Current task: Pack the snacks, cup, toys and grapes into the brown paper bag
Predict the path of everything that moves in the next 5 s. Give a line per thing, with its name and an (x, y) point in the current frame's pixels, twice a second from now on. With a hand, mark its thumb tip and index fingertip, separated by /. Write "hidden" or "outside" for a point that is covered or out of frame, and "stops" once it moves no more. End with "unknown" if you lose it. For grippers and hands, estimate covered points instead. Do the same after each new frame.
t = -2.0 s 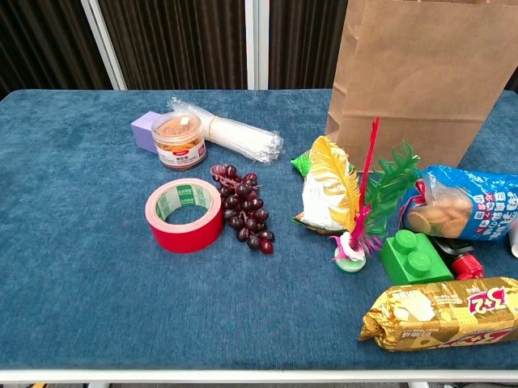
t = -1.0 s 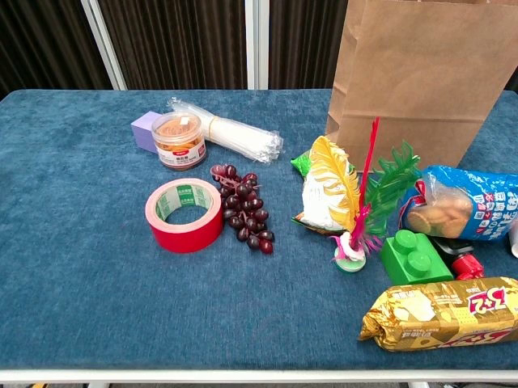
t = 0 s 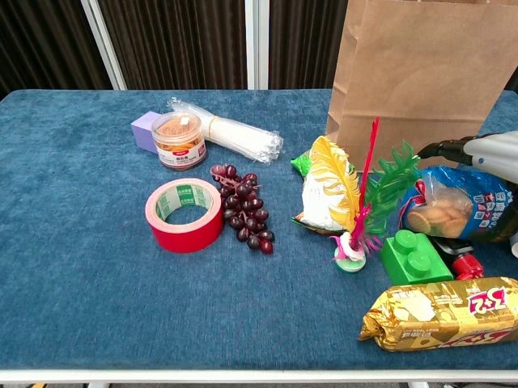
blue cracker bag: (463, 203) (461, 203) (464, 211) (456, 128) hidden hidden hidden hidden hidden (445, 2) hidden
right robot hand: (471, 237)/(418, 156) (458, 233)/(419, 158) (457, 229)/(433, 173) (451, 149)/(430, 83) outside outside outside outside outside outside outside

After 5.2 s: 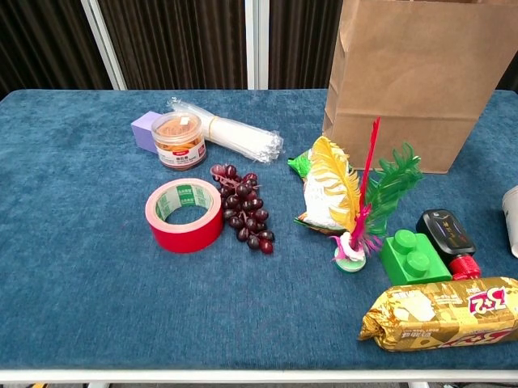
gold biscuit pack: (445, 314) (445, 314) (445, 314) (445, 314) (445, 314) (445, 314) (445, 314) (445, 314) (446, 315) (447, 314) (448, 301)
right robot hand: outside outside (413, 20)/(405, 0) (516, 140)/(474, 104) (516, 273)/(510, 219) (516, 307)/(490, 246) (516, 321)/(473, 255) (516, 336)/(461, 271) (516, 342)/(462, 278) (516, 342)/(467, 282) (515, 326)/(479, 271)

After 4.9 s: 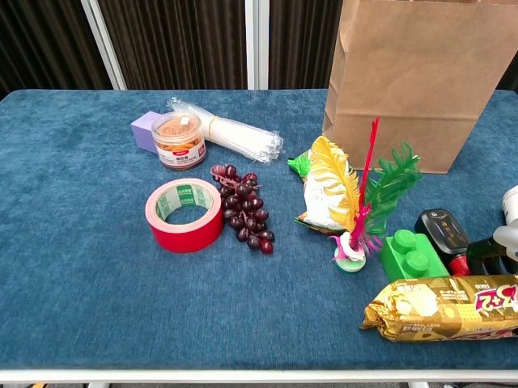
gold biscuit pack: (448, 309) (445, 268) (434, 135) hidden hidden hidden hidden hidden hidden hidden hidden
right robot hand: (515, 334)/(478, 279) (516, 293)/(484, 241) (503, 171)/(482, 105) outside outside outside outside outside outside outside outside

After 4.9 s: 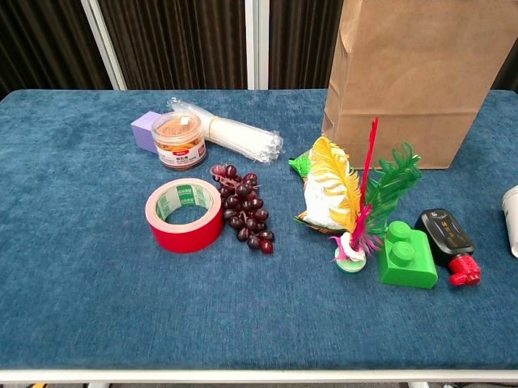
white paper cup: (513, 221) (513, 221) (513, 221) (512, 221) (507, 220) (506, 222) (508, 226) (510, 226) (469, 129) hidden hidden
right robot hand: outside outside outside (516, 242)/(500, 188) (516, 240)/(486, 184) (516, 240)/(470, 184) (516, 245)/(469, 191) (516, 242)/(502, 201) (493, 146)/(449, 108) outside outside

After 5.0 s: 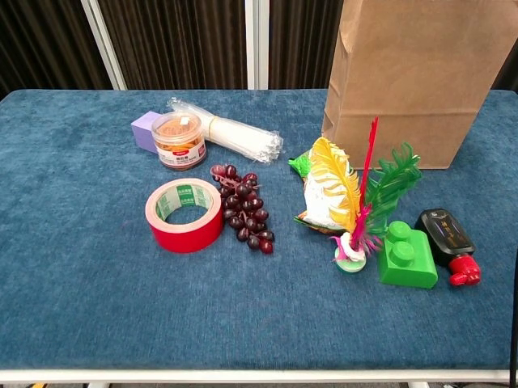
colourful feather shuttlecock: (360, 198) (360, 198) (360, 198) (360, 198) (360, 198) (361, 198) (365, 198) (358, 200) (341, 219) (347, 192) (347, 192)
right robot hand: outside outside outside outside outside (364, 83)/(314, 7) (391, 111)/(303, 58) (396, 146)/(305, 107) (384, 177)/(294, 142) (363, 185)/(277, 154) (357, 184)/(271, 156)

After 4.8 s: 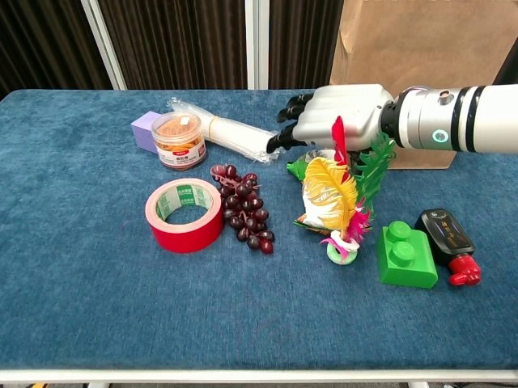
green and white snack bag: (324, 191) (324, 192) (334, 198) (333, 177) (288, 103) hidden hidden hidden hidden hidden hidden
right robot hand: (356, 179)/(269, 151) (360, 194)/(275, 165) (361, 199)/(298, 179) (353, 176)/(307, 162) (313, 102)/(273, 72) outside outside outside outside outside outside

